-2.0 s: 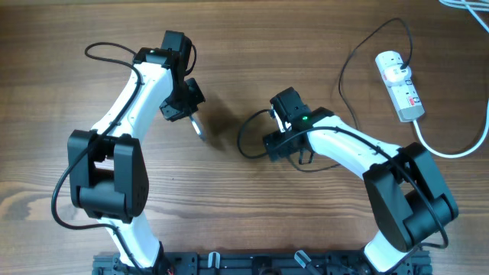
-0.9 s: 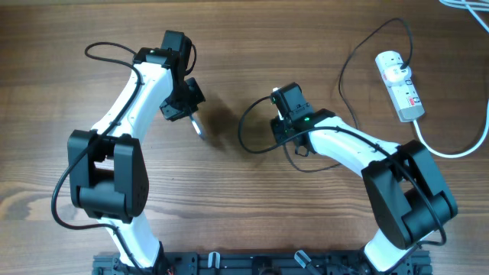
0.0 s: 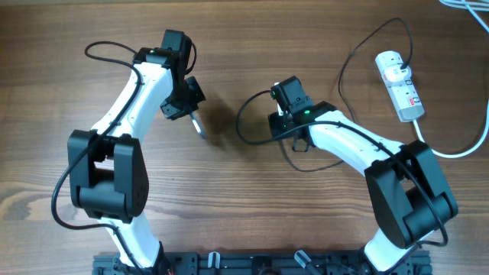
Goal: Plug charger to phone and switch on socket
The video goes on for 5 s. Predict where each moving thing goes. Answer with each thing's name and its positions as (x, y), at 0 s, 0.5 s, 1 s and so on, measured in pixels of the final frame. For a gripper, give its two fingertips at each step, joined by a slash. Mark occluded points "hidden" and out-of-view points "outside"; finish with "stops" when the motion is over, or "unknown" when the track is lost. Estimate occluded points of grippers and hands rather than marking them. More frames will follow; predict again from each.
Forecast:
blue Galaxy S25 phone: (194, 120) (194, 120) (194, 120) (194, 120) (194, 120) (194, 120) (208, 90) (231, 40) (238, 36) (238, 33) (238, 32)
black charger cable: (347, 105) (347, 105) (347, 105) (347, 105) (347, 105) (347, 105) (341, 104) (331, 103) (329, 102) (328, 97) (328, 95)
robot's left gripper: (189, 112)/(190, 111) (189, 112)/(190, 111) (189, 111)/(190, 111) (189, 111)/(190, 111) (189, 111)/(190, 111) (189, 111)/(190, 111) (211, 87)/(212, 86) (237, 36)/(237, 36) (244, 34)/(244, 34) (243, 30)/(243, 30) (243, 30)/(243, 29)
robot's right gripper: (276, 123)/(286, 121) (276, 123)/(281, 121) (276, 124)/(282, 122) (278, 125)/(283, 124) (278, 127)/(284, 126) (281, 127)/(282, 127) (272, 127)/(273, 127) (263, 110)/(263, 110) (253, 107)/(253, 107) (251, 95)/(251, 95) (250, 89)/(250, 89)

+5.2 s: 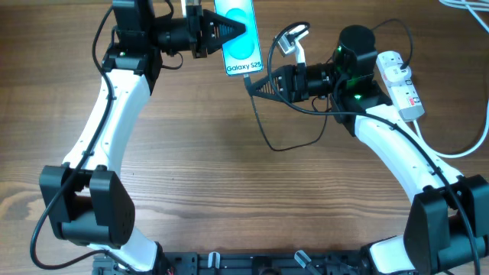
blue Galaxy S25 phone: (238, 31) (238, 31) (238, 31) (238, 30) (238, 29) (237, 28) (237, 28) (239, 32) (238, 39) (237, 45) (236, 49)
robot's left gripper: (243, 29)/(243, 29) (243, 28)/(243, 27) (243, 28)/(243, 27) (243, 28)/(243, 27) (243, 28)/(243, 27) (241, 25)/(241, 24) (241, 25)/(241, 25) (245, 31)/(245, 31) (247, 42)/(247, 41) (256, 51)/(256, 51) (242, 45)/(242, 44)
robot's right gripper: (249, 90)/(249, 90) (248, 93)/(248, 93) (248, 90)/(248, 90) (248, 90)/(248, 90) (249, 88)/(249, 88) (249, 82)/(249, 82) (248, 81)/(248, 81) (248, 87)/(248, 87) (248, 94)/(248, 94) (251, 82)/(250, 89) (239, 97)/(239, 101)

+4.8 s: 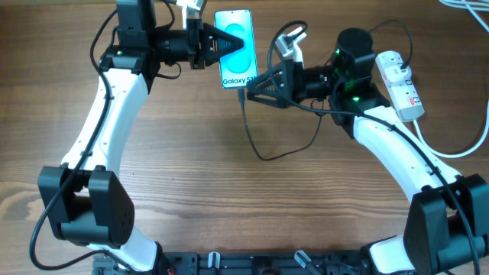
blue Galaxy S25 phone: (236, 49) (237, 49) (236, 48) (235, 51) (236, 51) (237, 51) (241, 56) (234, 77) (216, 99) (218, 109) (220, 118)
black charger cable: (322, 102) (323, 104) (323, 103) (323, 105) (323, 105) (323, 105) (325, 107) (321, 116) (312, 123) (314, 124) (316, 125)
robot's left gripper: (242, 44)/(242, 44) (242, 45)/(242, 44) (242, 44)/(242, 44) (242, 48)/(242, 47) (242, 49)/(242, 48) (243, 49)/(243, 48) (243, 49)/(243, 48) (247, 71)/(247, 70) (204, 101)/(205, 100) (216, 115)/(217, 115) (220, 119)/(221, 119)
robot's right gripper: (248, 88)/(247, 96) (239, 98)/(239, 99) (239, 98)/(239, 98) (239, 100)/(239, 100) (240, 100)/(240, 100) (240, 100)/(240, 100) (240, 99)/(240, 99) (246, 87)/(250, 96) (263, 115)/(290, 122) (285, 120)/(317, 124) (286, 123)/(319, 127)

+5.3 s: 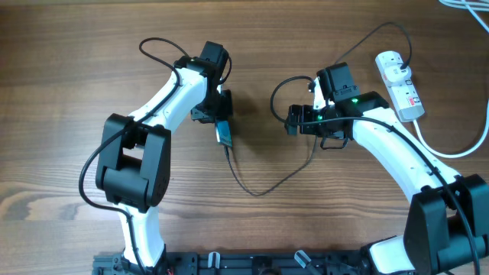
blue Galaxy S25 phone: (222, 124) (221, 123) (233, 106) (249, 94) (251, 90) (253, 91) (255, 101) (259, 114) (261, 125) stops
black charger cable: (317, 126) (316, 126) (319, 125) (322, 124) (322, 123) (323, 123) (327, 125) (332, 127) (335, 128) stops
robot's left gripper: (216, 120)/(223, 119) (219, 119)/(222, 119) (242, 110)/(243, 109) (255, 91)/(255, 91) (257, 89)/(257, 89) (259, 90)/(259, 90) (251, 99)/(261, 91) (204, 109)/(233, 98) (183, 112)/(216, 102) stops
robot's right gripper: (287, 125)/(320, 128) (285, 126)/(318, 128) (262, 122)/(287, 121) (254, 110)/(259, 110) (255, 108)/(257, 108) (255, 100)/(257, 101) (261, 107)/(262, 107) (271, 120)/(272, 120) (261, 131)/(265, 133) (257, 129)/(267, 135) (261, 123)/(279, 133)

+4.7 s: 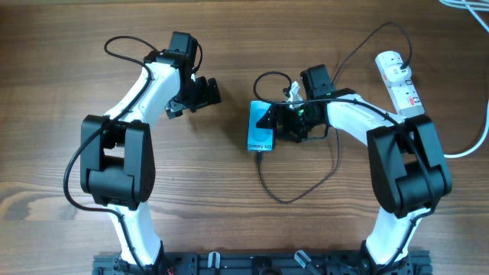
robot's right gripper: (258, 126)/(273, 135) (265, 125)/(288, 134) (347, 95)/(386, 104) (420, 67)/(455, 88) (408, 95)/(440, 113) (412, 86)/(444, 105) (416, 77)/(447, 96) (420, 82)/(448, 103) (418, 82)/(447, 102) (413, 83)/(443, 101) (413, 79)/(444, 96)

